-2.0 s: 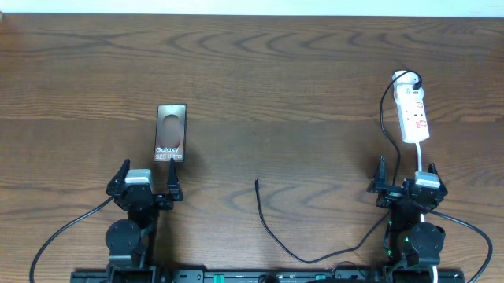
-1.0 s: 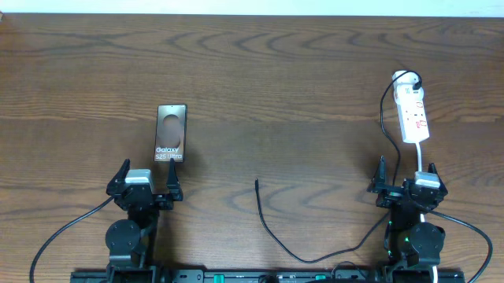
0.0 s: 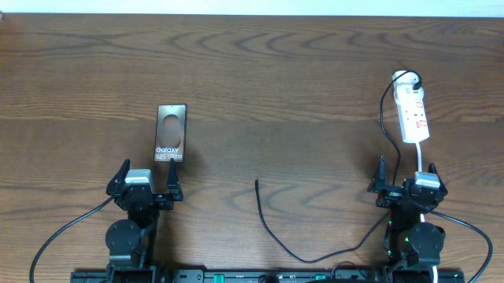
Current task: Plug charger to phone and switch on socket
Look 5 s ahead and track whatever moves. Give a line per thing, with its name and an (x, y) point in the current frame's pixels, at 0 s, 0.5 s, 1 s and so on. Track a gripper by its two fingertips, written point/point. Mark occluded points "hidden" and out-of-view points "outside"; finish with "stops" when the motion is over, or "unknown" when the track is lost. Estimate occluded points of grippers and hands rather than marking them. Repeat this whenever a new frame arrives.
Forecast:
robot's left gripper: (130, 161)/(172, 162) (130, 161)/(172, 162) (130, 161)/(172, 162) (130, 161)/(172, 162) (130, 162)/(172, 162) (130, 158)/(172, 158) (128, 118)/(171, 117) (137, 117)/(177, 118) (142, 121)/(180, 122) (146, 125)/(185, 126) (152, 132)/(187, 132)

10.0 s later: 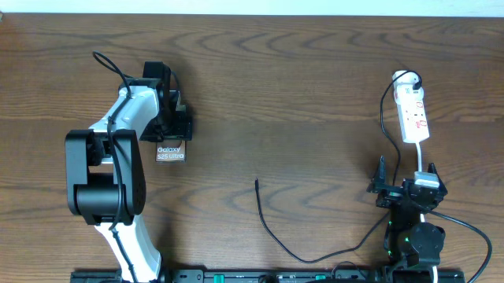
Galaxy smartphone: (172, 133) (172, 133) (172, 133) (172, 133) (172, 133) (172, 133) (172, 134) (169, 125) (198, 120) (227, 85) (223, 59)
robot's left gripper: (158, 137)/(187, 138) (158, 137)/(187, 138) (159, 137)/(186, 138) (160, 137)/(186, 138) (160, 137)/(186, 138) (160, 137)/(186, 138) (159, 137)/(185, 138) (156, 128)/(183, 129) (189, 124)/(212, 122) (222, 92)/(234, 83) (222, 59)/(227, 38)

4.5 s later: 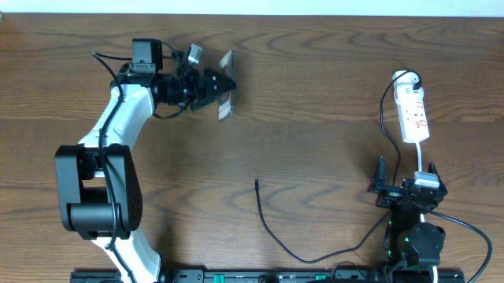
Galaxy smartphone: (227, 85) (223, 59) (219, 34) (221, 34) (222, 33) stops
robot's left gripper: (222, 92)/(234, 83) (222, 59)/(227, 38) (223, 47)/(219, 19) (224, 49)/(219, 19) (226, 49)/(219, 19) (229, 49)/(223, 19) stops

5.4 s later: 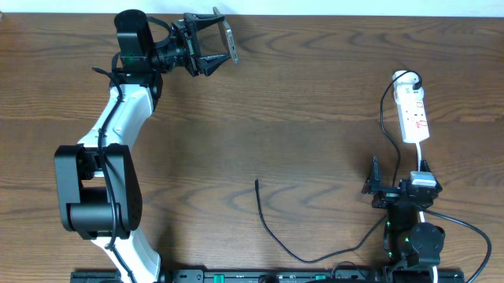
Galaxy smartphone: (226, 35) (226, 35) (225, 31) (234, 40) (238, 42) (243, 41) (249, 40) (252, 39) (257, 40) (261, 41) (264, 41)
robot's left gripper: (230, 51)/(224, 20) (230, 50)/(224, 20) (228, 48)/(224, 19) (234, 56)/(237, 32) (238, 55)/(243, 32) (250, 56)/(257, 33) (246, 49)/(252, 24) (246, 52)/(252, 27) (258, 57)/(265, 32) (260, 58)/(267, 33) (263, 60)/(270, 34)
robot's right gripper: (374, 158)/(418, 162) (360, 159)/(399, 158) (332, 131)/(364, 119) (287, 126)/(306, 106) (276, 124)/(294, 97) (281, 98)/(308, 76) (264, 91)/(289, 69) (254, 77)/(279, 54) (252, 72)/(279, 50) (255, 65)/(284, 45) (251, 62)/(281, 45)

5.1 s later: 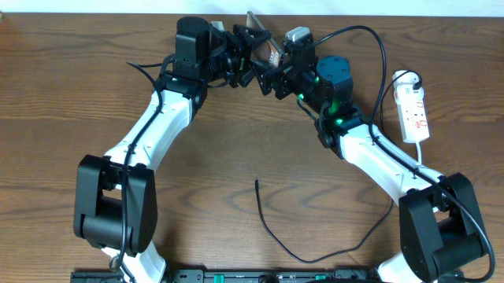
Galaxy smartphone: (265, 42) (268, 41) (269, 41) (267, 41) (267, 42) (272, 44) (291, 35) (283, 38) (250, 45) (242, 49) (235, 52)
robot's left gripper: (264, 60)/(270, 35) (266, 60)/(273, 35) (269, 61)/(276, 36) (269, 61)/(276, 36) (269, 60)/(276, 32) (263, 61)/(271, 30) (234, 56)/(238, 28) (220, 51)/(226, 30) (216, 47)/(223, 26) (224, 45)/(232, 21) (224, 43)/(230, 15)
robot's right gripper: (252, 61)/(281, 45) (257, 58)/(279, 46) (261, 56)/(274, 49) (269, 52)/(270, 52) (269, 55)/(269, 55) (274, 54)/(274, 54) (292, 41)/(292, 41) (286, 42)/(286, 43) (255, 48)/(255, 48) (244, 52)/(243, 52) (237, 55)/(237, 55)

